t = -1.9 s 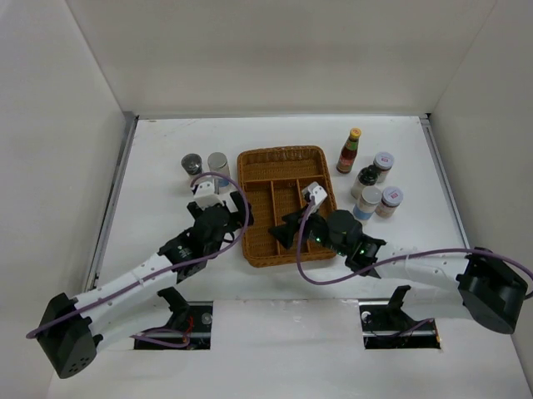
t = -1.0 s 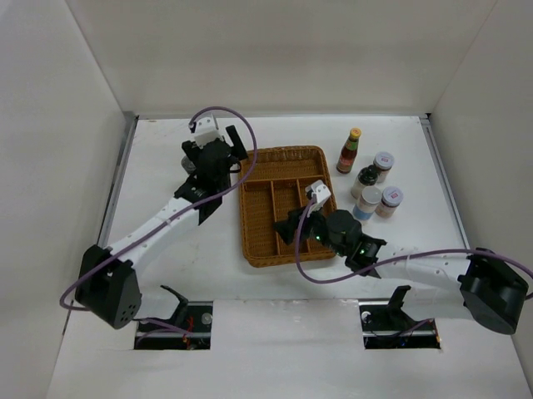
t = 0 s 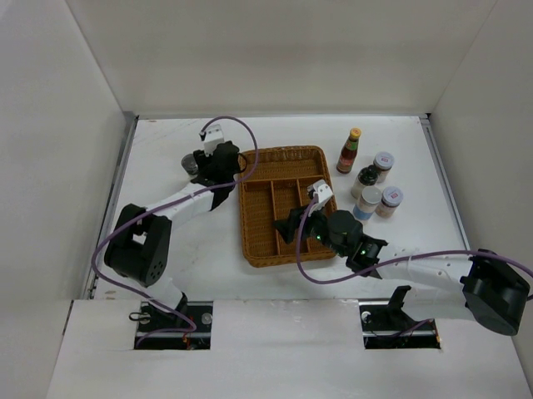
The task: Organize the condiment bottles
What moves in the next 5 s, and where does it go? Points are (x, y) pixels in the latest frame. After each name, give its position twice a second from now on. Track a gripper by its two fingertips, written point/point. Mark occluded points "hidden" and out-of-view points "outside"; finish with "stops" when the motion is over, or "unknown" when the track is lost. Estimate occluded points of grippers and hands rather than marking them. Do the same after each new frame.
blue-label shaker with silver lid: (366, 204) (366, 204) (366, 204) (366, 204) (366, 204) (366, 204) (358, 201) (305, 162) (287, 158) stops
robot's left gripper: (210, 166)/(227, 161) (214, 156)/(232, 152) (245, 145)/(263, 142) (244, 154)/(267, 152) (227, 153)/(257, 147) (217, 205)/(243, 198) (216, 211)/(240, 204) stops
robot's right gripper: (272, 221)/(289, 211) (274, 219)/(291, 208) (302, 200)/(313, 197) (314, 192)/(334, 190) (354, 169)/(381, 177) (359, 185)/(387, 194) (360, 191)/(379, 196) (297, 139)/(318, 139) (276, 150)/(294, 148) (277, 146)/(301, 145) (324, 112)/(353, 117)

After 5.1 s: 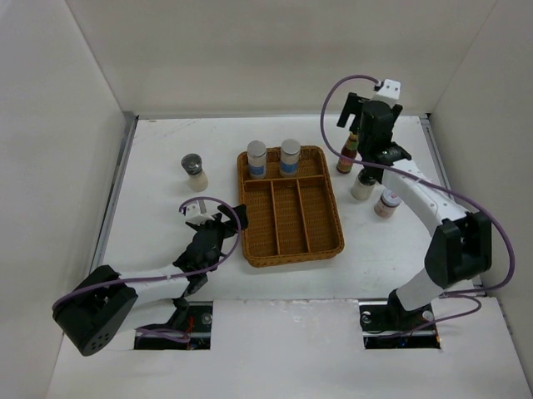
red sauce bottle with yellow cap: (348, 151) (348, 151) (355, 146) (320, 149) (310, 155) stops
robot's left gripper: (220, 212)/(243, 204) (222, 214)/(245, 207) (223, 214)/(246, 207) (223, 214)/(246, 207) (223, 214)/(246, 207) (224, 215)/(247, 208) (225, 212)/(248, 205) (213, 192)/(237, 184) (185, 182)/(210, 170) (183, 173)/(203, 163) (193, 173)/(211, 167)
robot's right gripper: (346, 111)/(375, 118) (342, 135)/(363, 137) (354, 135)/(366, 136) (317, 126)/(330, 126) (308, 142)/(320, 141) (304, 140)/(324, 141) (315, 125)/(340, 127) (314, 194)/(329, 194) (307, 202)/(330, 199) stops

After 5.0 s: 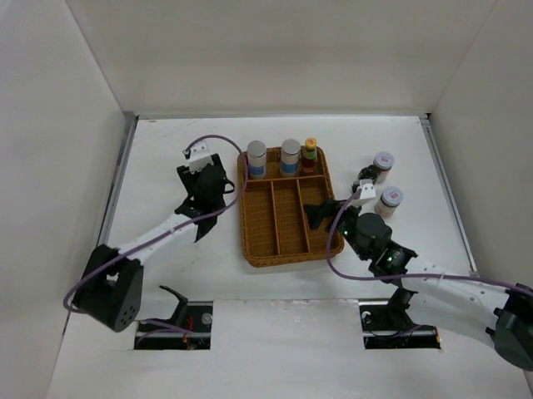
white bottle with black cap: (365, 182) (365, 182) (365, 182) (365, 182) (364, 182) (356, 179) (318, 183) (316, 189) stops
robot's left gripper: (193, 173)/(211, 167) (244, 178)/(263, 178) (247, 185)/(276, 185) (217, 195)/(246, 190) (208, 210)/(234, 200) (209, 211)/(234, 201) (210, 212)/(235, 202) (212, 212)/(237, 203) stops
robot's right gripper: (304, 204)/(328, 201) (321, 196)/(344, 196) (346, 179)/(372, 187) (363, 168)/(390, 179) (357, 169)/(381, 176) (351, 161)/(372, 166) (312, 175)/(332, 175) (318, 164)/(345, 166) (380, 151)/(405, 163) (374, 155)/(391, 162) (352, 136)/(375, 140)

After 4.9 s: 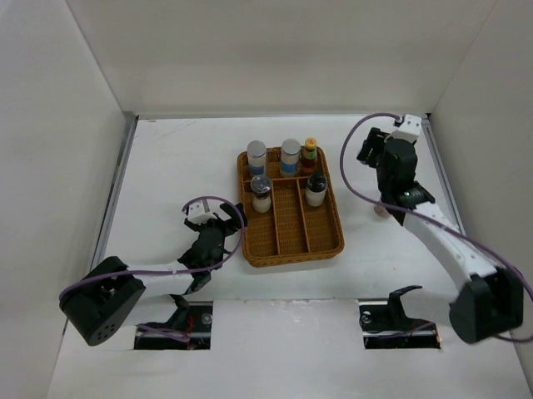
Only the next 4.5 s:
dark spice jar with white lid: hidden (297, 178) hidden (286, 195) stops
tan spice jar with white lid: (388, 202) (388, 202) (388, 202) (388, 202) (388, 202) hidden hidden hidden (290, 224) (290, 224)
robot's left gripper: (215, 212)/(240, 203) (213, 210)/(238, 201) (213, 210)/(238, 201) (214, 210)/(239, 201) (215, 210)/(239, 201) (216, 211)/(241, 202) (216, 211)/(241, 202) (207, 207)/(231, 196) (203, 210)/(228, 199) (196, 214)/(221, 201)
robot's right gripper: (365, 141)/(386, 146) (281, 170)/(301, 164) (274, 187)/(292, 182) (277, 173)/(301, 170) (377, 165)/(404, 178) (378, 191)/(404, 203) (358, 185)/(379, 190) (285, 215)/(305, 209) (273, 221)/(299, 212) (367, 158)/(390, 171)

